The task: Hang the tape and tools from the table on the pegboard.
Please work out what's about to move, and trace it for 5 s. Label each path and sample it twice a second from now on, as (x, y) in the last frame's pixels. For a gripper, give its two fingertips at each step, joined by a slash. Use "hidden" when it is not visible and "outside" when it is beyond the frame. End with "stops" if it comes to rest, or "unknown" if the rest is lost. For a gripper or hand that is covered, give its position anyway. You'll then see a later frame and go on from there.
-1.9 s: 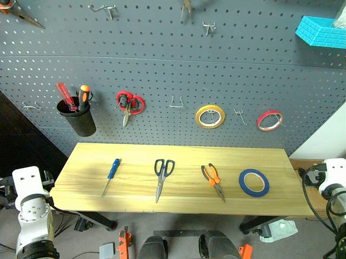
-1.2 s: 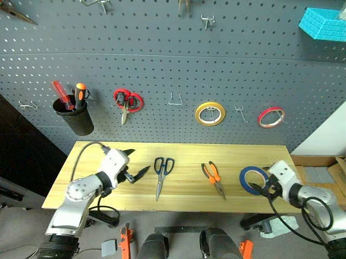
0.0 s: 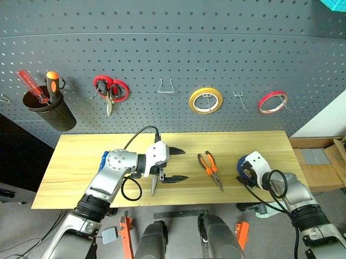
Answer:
blue tape roll: (251, 168) (250, 151) (248, 128) (245, 112) (240, 109) (236, 106) (231, 104) (231, 102) stops
orange-handled pliers: (211, 169) (210, 169) (209, 169) (208, 168) (208, 168) (207, 168) (207, 168) (206, 168) (205, 167) (192, 139) (176, 105)
left gripper: (185, 153)/(189, 177) (186, 151)/(190, 176) (187, 148)/(190, 175) (188, 147)/(191, 174) (179, 141)/(185, 167) (170, 136)/(179, 159) (153, 145)/(160, 168) (152, 147)/(157, 171) (153, 146)/(159, 170) (141, 140)/(152, 161) (125, 133)/(143, 150)
right gripper: (237, 178)/(249, 165) (236, 160)/(244, 152) (232, 143)/(239, 135) (229, 128)/(235, 122) (224, 141)/(234, 130) (219, 153)/(233, 138) (203, 170)/(220, 158) (200, 173)/(214, 167) (203, 172)/(210, 169) (190, 146)/(198, 143) (174, 114)/(183, 110)

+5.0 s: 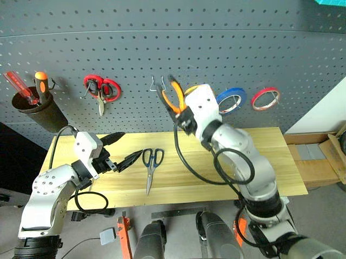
blue tape roll: (230, 101) (232, 101) (235, 101) (235, 101) (235, 101) (236, 101) (236, 101) (238, 102) (241, 102) (242, 99) (243, 98)
orange-handled pliers: (176, 105) (148, 58) (131, 43) (134, 45) (140, 53) (150, 64) (158, 70) (163, 72) (165, 71) (165, 69) (165, 68)
blue-handled scissors: (151, 167) (152, 167) (153, 166) (153, 166) (153, 166) (153, 166) (154, 165) (155, 165) (156, 164) stops
blue screwdriver: (95, 168) (95, 167) (95, 166) (95, 165) (95, 165) (96, 165) (97, 164) (98, 163) stops
left gripper: (125, 133)/(143, 150) (123, 129)/(143, 145) (125, 125)/(144, 141) (127, 123)/(147, 140) (130, 120)/(149, 137) (132, 119)/(151, 137) (132, 119)/(152, 136) (131, 121)/(150, 136) (132, 138)/(151, 150) (133, 167)/(154, 173) (142, 168)/(163, 170)
right gripper: (174, 114)/(183, 110) (145, 71)/(156, 65) (128, 57)/(140, 51) (129, 57)/(143, 50) (134, 65)/(149, 55) (145, 74)/(159, 65) (147, 81)/(167, 67) (170, 86)/(194, 74) (192, 117)/(207, 101) (196, 158)/(206, 136) (201, 179)/(208, 153)

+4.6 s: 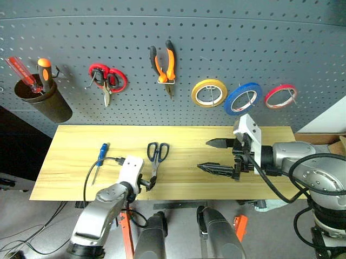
blue-handled scissors: (156, 162) (156, 161) (157, 161) (151, 156) (136, 149) (137, 120) (109, 107) (94, 96) (100, 99) (100, 92) (99, 88)
left gripper: (132, 174)/(155, 178) (144, 167)/(165, 168) (154, 168)/(161, 168) (147, 164)/(151, 165) (130, 155)/(136, 156) (130, 128)/(136, 131) (103, 119)/(111, 121) (90, 112)/(101, 113) (99, 114)/(107, 116) (87, 131)/(109, 133) (80, 150)/(107, 152)
right gripper: (197, 166)/(205, 143) (202, 182)/(208, 155) (201, 181)/(208, 155) (199, 180)/(207, 154) (196, 170)/(204, 146) (190, 152)/(201, 125) (193, 153)/(203, 126) (192, 151)/(202, 124) (191, 150)/(201, 122) (192, 151)/(202, 125) (187, 153)/(197, 128)

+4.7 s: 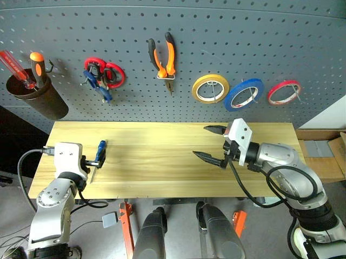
orange-handled pliers: (164, 63) (163, 63) (162, 63) (161, 63) (164, 62) (166, 62) (169, 62) (170, 62) (172, 61) (172, 61) (168, 63)
blue-handled scissors: (99, 87) (100, 89) (100, 90) (99, 90) (101, 89) (104, 87) (107, 86) (108, 86) (110, 85) (110, 85) (107, 87)
blue screwdriver: (98, 159) (97, 159) (96, 161) (93, 161) (82, 139) (52, 93) (9, 38) (14, 44) (30, 66) (33, 87) (32, 89)
left gripper: (77, 147)/(105, 149) (82, 153)/(108, 154) (87, 159)/(105, 159) (90, 161)/(96, 162) (79, 135)/(87, 137) (48, 86)/(59, 88) (5, 35)/(15, 31) (10, 43)/(20, 40) (13, 53)/(37, 50) (36, 47)/(78, 51) (92, 66)/(127, 77)
right gripper: (192, 151)/(203, 128) (184, 154)/(193, 129) (179, 154)/(188, 127) (181, 148)/(189, 120) (180, 142)/(190, 112) (180, 137)/(189, 104) (182, 131)/(192, 99) (181, 131)/(191, 98) (182, 131)/(192, 99) (184, 133)/(195, 102) (192, 139)/(205, 112)

